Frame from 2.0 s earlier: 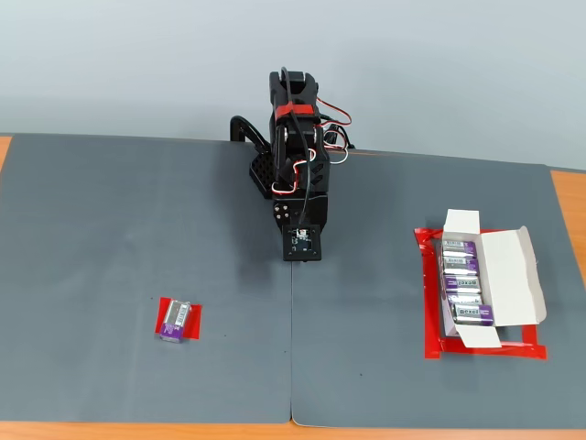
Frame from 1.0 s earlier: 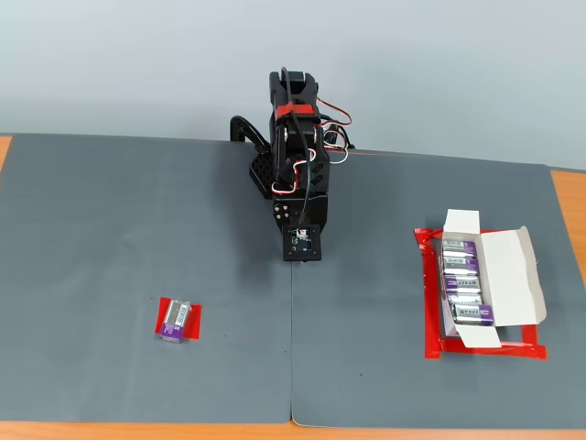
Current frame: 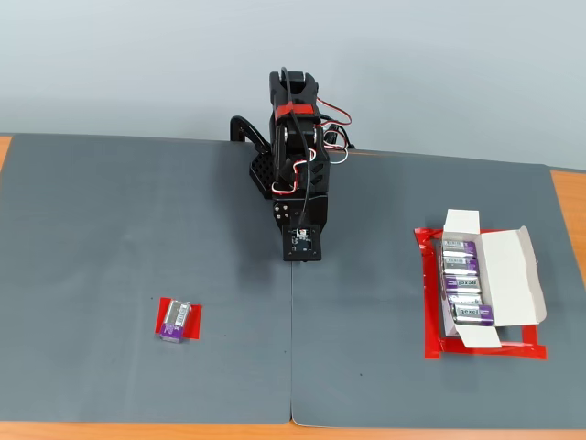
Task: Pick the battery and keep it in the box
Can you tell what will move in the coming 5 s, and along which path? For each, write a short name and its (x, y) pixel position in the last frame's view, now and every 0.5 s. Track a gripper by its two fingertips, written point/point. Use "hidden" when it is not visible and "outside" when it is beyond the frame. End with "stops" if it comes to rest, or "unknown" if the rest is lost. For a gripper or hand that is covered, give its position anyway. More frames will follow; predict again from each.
gripper: (298, 263)/(298, 263) (298, 263)/(298, 263) (299, 262)/(299, 262) (270, 261)/(270, 261) (202, 273)/(202, 273) (167, 299)/(167, 299) (183, 318)/(183, 318) (188, 323)/(162, 313) (192, 322)/(160, 311) (195, 321)/(164, 311) (194, 322)/(168, 313)

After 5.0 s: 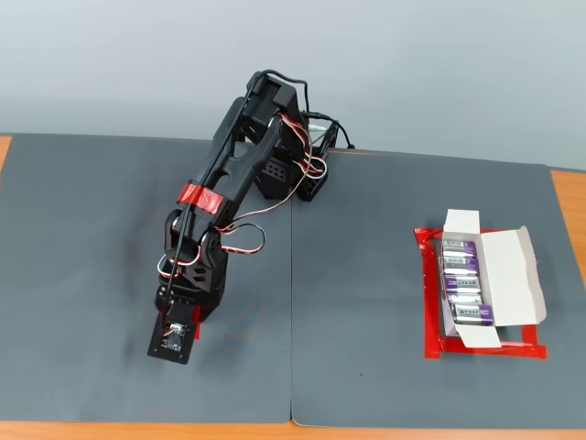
purple and silver battery: hidden hidden (151, 306) (197, 311) (298, 307) (413, 297) (470, 283) (477, 271) (475, 268) (466, 275) (464, 277)
gripper: (194, 322)/(168, 313) (192, 322)/(180, 318) (172, 317)/(160, 312) (186, 301)/(171, 295) (315, 324)/(300, 325) (428, 304)/(419, 311) (466, 275)/(462, 284) (473, 268)/(471, 277) (472, 265)/(470, 274) (472, 265)/(468, 285) (469, 262)/(468, 269)

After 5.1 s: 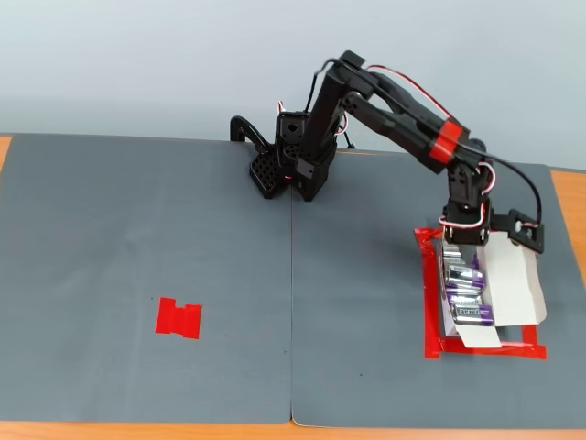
gripper: (473, 258)/(472, 261) (455, 251)/(455, 251) (387, 253)/(387, 254) (319, 252)/(319, 252) (288, 265)/(288, 265) (291, 275)/(291, 275) (293, 271)/(293, 271) (292, 259)/(292, 259) stops

